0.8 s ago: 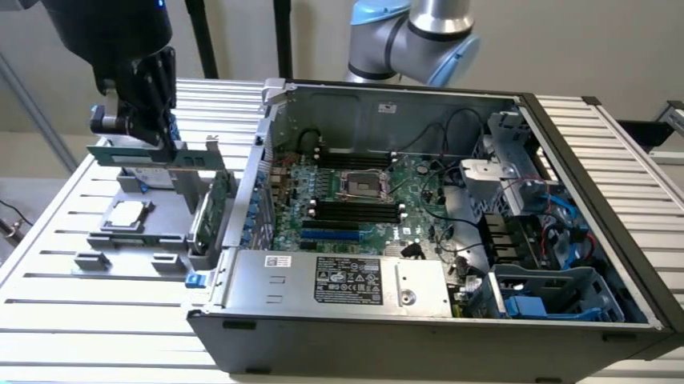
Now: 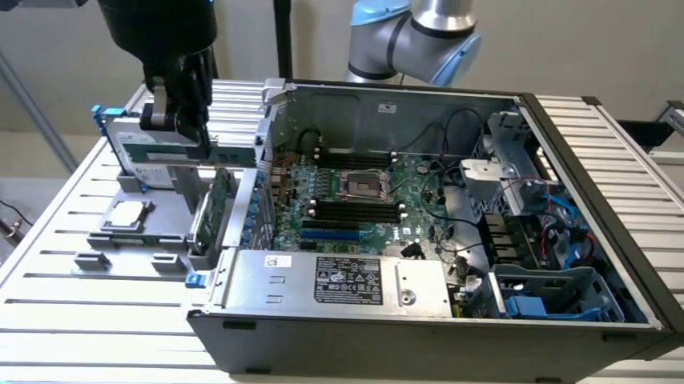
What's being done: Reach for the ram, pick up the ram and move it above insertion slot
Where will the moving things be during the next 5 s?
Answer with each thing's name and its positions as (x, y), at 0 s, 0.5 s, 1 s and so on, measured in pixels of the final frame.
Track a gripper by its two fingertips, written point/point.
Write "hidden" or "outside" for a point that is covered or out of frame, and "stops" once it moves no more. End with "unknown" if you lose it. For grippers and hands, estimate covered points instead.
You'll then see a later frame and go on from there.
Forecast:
green RAM stick: (189, 155) (212, 154) (235, 153) (257, 152) (276, 148) (294, 144) (312, 140) (326, 135) (340, 133) (350, 132) (358, 131)
gripper: (206, 154)/(205, 156) (228, 153)/(228, 155) (250, 153)/(250, 155) (272, 152)/(272, 154) (293, 150)/(293, 152) (310, 145)/(310, 147) (325, 140)/(325, 142) (338, 135)/(339, 137) (351, 132)/(351, 134) (363, 132)/(364, 134) (370, 132)/(370, 134)

